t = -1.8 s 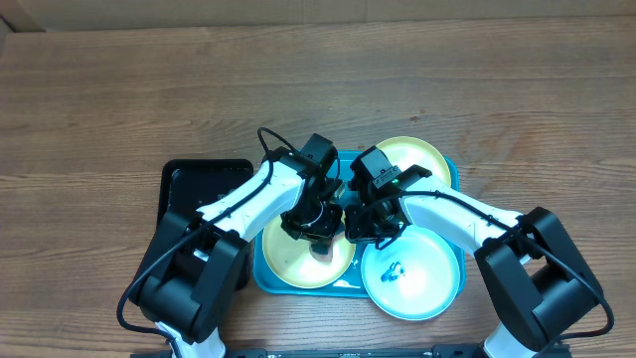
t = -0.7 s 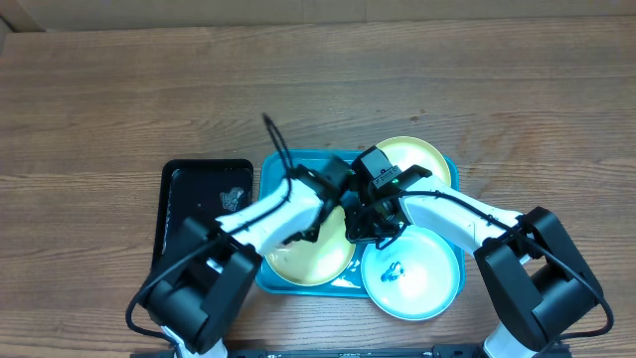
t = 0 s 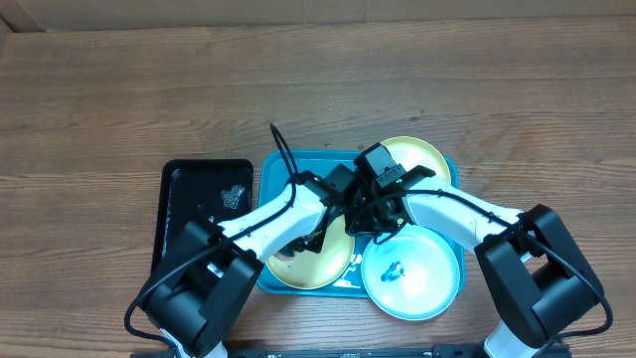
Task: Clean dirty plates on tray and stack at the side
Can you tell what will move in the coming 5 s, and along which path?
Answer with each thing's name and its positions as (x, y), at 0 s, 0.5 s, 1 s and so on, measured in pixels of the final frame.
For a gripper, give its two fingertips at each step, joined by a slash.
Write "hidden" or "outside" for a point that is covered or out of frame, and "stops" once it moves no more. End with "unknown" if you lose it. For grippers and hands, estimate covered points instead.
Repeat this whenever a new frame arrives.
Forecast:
clean yellow plate: (308, 245) (305, 238) (307, 236) (302, 239) (304, 243) (304, 241) (306, 233) (307, 226) (312, 218) stops
pink and dark sponge: (291, 249) (282, 248) (295, 250) (290, 253) (290, 254) (287, 247) (288, 244) (290, 242) (294, 241) (288, 232) (290, 214)
robot's left gripper: (286, 242)/(286, 242) (284, 240)/(284, 240) (298, 244)/(298, 244) (292, 245)/(292, 245) (296, 248)/(296, 248) (285, 238)/(285, 238) (285, 230)/(286, 230) (290, 229)/(290, 229) (295, 235)/(295, 235) (278, 225)/(278, 225) (287, 210)/(287, 210)
robot's right gripper: (350, 230)/(350, 230) (345, 218)/(345, 218) (346, 216)/(347, 216) (344, 216)/(344, 216) (346, 205)/(347, 205) (342, 215)/(359, 221) (338, 234)/(348, 235) (347, 233)/(348, 233) (357, 223)/(358, 223) stops

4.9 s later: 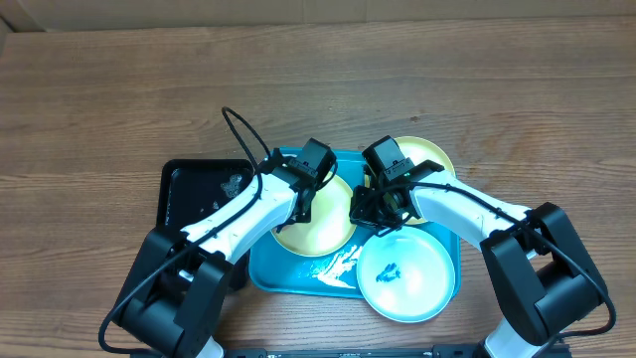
clean yellow plate: (312, 214) (312, 214) (313, 212) (315, 209) (322, 200) (334, 180) (339, 165) (335, 160) (331, 155) (329, 152) (313, 167)
pink and dark sponge: (289, 214) (292, 215) (279, 221) (241, 234) (214, 240) (208, 238) (209, 239) (210, 241) stops
robot's left gripper: (277, 210)/(277, 210) (308, 221)/(309, 221) (256, 207)/(256, 207) (216, 230)/(216, 230) (206, 233)/(206, 233) (204, 230)/(204, 230) (204, 228)/(204, 228) (206, 233)/(206, 233) stops
robot's right gripper: (357, 223)/(357, 223) (358, 223)/(358, 223) (358, 223)/(358, 223) (365, 223)/(366, 223) (368, 196)/(368, 196) (368, 161)/(368, 161) (386, 148)/(386, 148) (362, 153)/(363, 153) (354, 143)/(355, 143) (351, 142)/(351, 142) (355, 165)/(355, 165)

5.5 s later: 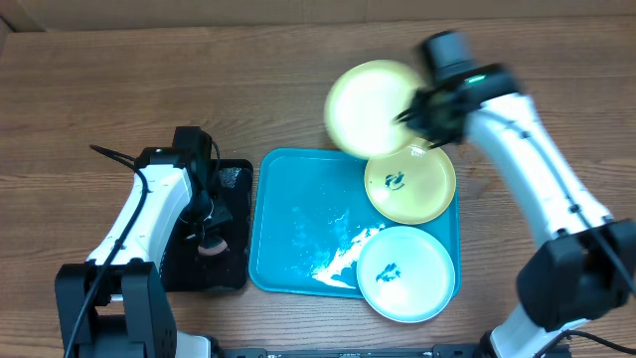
clean yellow plate: (376, 109) (531, 107) (524, 126) (518, 144) (512, 162) stops
light blue plate: (405, 274) (405, 274) (405, 274) (405, 274) (405, 274) (405, 274) (405, 274) (404, 274) (397, 271) (373, 276) (351, 267)
robot's right gripper: (429, 127)/(429, 127) (564, 149)/(565, 149) (545, 193)/(545, 194) (528, 177)/(554, 209) (487, 126)/(529, 153) (440, 193)/(487, 220) (445, 263)/(481, 290) (420, 287)/(451, 310) (428, 304)/(432, 308) (417, 304)/(418, 304) (383, 261)/(383, 261)

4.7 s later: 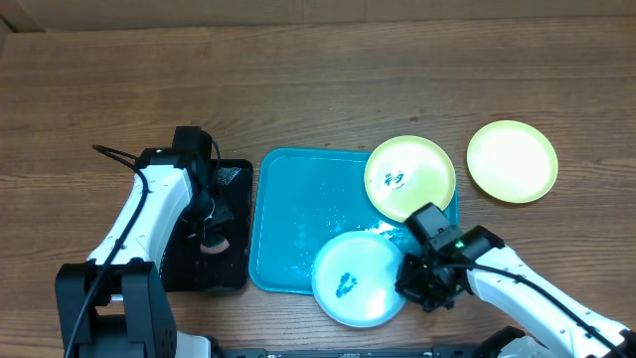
light blue plate: (360, 278) (346, 259) (332, 239) (326, 231) (325, 232) (313, 235) (310, 236) (316, 237) (312, 237) (299, 211) (296, 187)
pink and dark sponge: (214, 244) (221, 233) (229, 223) (262, 222) (313, 228) (308, 240) (281, 241) (301, 246) (324, 254) (305, 233) (299, 213)
robot's left gripper: (210, 234)/(211, 234) (210, 234)/(211, 233) (215, 226)/(216, 226) (284, 200)/(284, 200) (315, 218)/(315, 218) (312, 233)/(313, 233) (273, 233)/(274, 233) (316, 240)/(316, 240) (321, 252)/(321, 252) (302, 219)/(303, 219) (292, 205)/(292, 205)
robot's right gripper: (404, 296)/(405, 296) (375, 243)/(376, 243) (372, 238)/(372, 238) (371, 237)/(371, 237) (370, 237)/(370, 237) (357, 238)/(358, 238) (355, 239)/(355, 239) (361, 241)/(361, 241) (355, 243)/(355, 243) (352, 240)/(352, 240) (349, 240)/(350, 240)

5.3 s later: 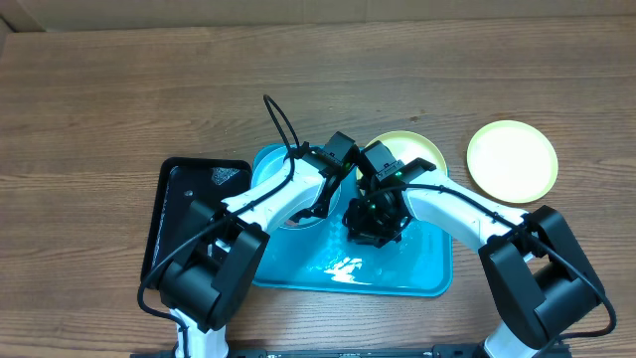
stained yellow plate: (401, 174) (401, 174) (401, 174) (401, 174) (401, 174) (401, 174) (399, 174) (391, 183) stops
robot's left gripper: (292, 205)/(292, 205) (292, 205)/(292, 205) (291, 205)/(292, 206) (289, 201)/(295, 202) (258, 172)/(266, 173) (244, 173)/(262, 173) (244, 172)/(264, 170) (240, 164)/(262, 162) stops
robot's right gripper: (352, 241)/(359, 243) (366, 219)/(377, 222) (400, 192)/(413, 198) (390, 183)/(404, 189) (384, 179)/(405, 187) (357, 180)/(379, 183) (345, 195)/(365, 198) (343, 206)/(363, 209) (358, 186)/(379, 189) (313, 218)/(334, 222) (319, 207)/(337, 213)

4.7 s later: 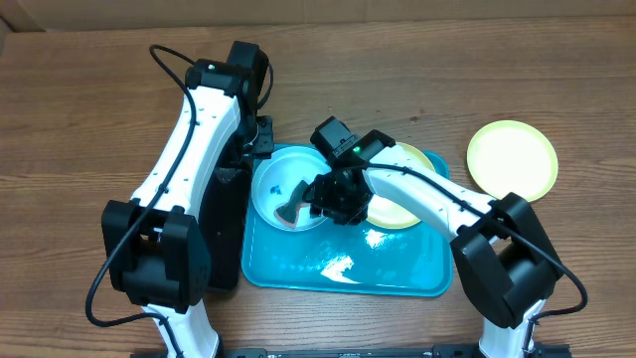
pink and dark sponge: (295, 204) (295, 204) (296, 206) (301, 204) (305, 202) (304, 202) (303, 204) (303, 204) (299, 204) (282, 206) (267, 199)
robot's left gripper: (239, 160)/(260, 158) (238, 162)/(260, 160) (249, 163)/(264, 162) (258, 164)/(281, 165) (279, 190)/(302, 191) (282, 197)/(303, 198) (302, 200)/(312, 202) (301, 202)/(304, 202) (296, 202)/(296, 202) (275, 197)/(275, 197) (255, 187)/(255, 187)
robot's right gripper: (316, 216)/(337, 221) (321, 211)/(337, 216) (336, 211)/(336, 211) (340, 207)/(340, 207) stops

